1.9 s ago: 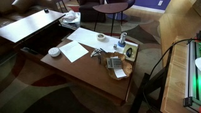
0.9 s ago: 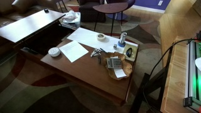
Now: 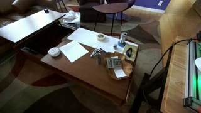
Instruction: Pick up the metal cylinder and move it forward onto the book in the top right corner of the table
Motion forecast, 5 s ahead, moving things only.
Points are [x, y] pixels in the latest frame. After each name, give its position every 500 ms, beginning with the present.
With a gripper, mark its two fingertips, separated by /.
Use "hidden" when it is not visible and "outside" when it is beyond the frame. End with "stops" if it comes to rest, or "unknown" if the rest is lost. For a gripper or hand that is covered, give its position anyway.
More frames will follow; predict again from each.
gripper: outside outside/[119, 6] [139, 27]/[127, 35] [138, 29]/[127, 37] [130, 46]/[124, 53] [128, 54]/[123, 61] [121, 53]/[115, 59] [114, 53]/[108, 58] [113, 53]/[108, 58] [110, 52]/[104, 58] [106, 55]/[101, 60]

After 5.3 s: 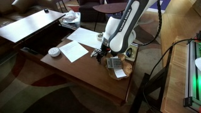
metal cylinder: [99, 60] [99, 60] [99, 60] [99, 60] [99, 60] [99, 60] [99, 60] [99, 59] [99, 51] [102, 40] [110, 37]
gripper: [105, 56]/[99, 61] [104, 57]/[98, 62] [102, 54]/[96, 59] [102, 55]/[96, 60] [100, 55]/[95, 60] [99, 55]/[95, 60] [100, 56]/[96, 60] [99, 57]/[97, 60] [96, 50]/[94, 52] [107, 33]/[104, 35] [106, 34]/[103, 35]

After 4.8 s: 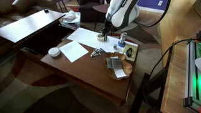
metal cylinder: [105, 37] [118, 35] [131, 34] [135, 37] [137, 36] [139, 37] [141, 40] [133, 40] [133, 41] [133, 44] [132, 45]
gripper: [106, 34]/[103, 36] [112, 30]/[109, 31] [131, 31]/[128, 32] [136, 34]/[133, 35] [137, 33]/[133, 34] [143, 36]/[139, 37] [143, 38]/[140, 39] [135, 39]/[132, 38] [136, 40]/[133, 39] [135, 42]/[131, 42] [133, 41]/[130, 42]

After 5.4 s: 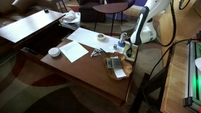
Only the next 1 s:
gripper: [133, 42]/[130, 42] [134, 42]/[128, 43] [136, 38]/[128, 39]

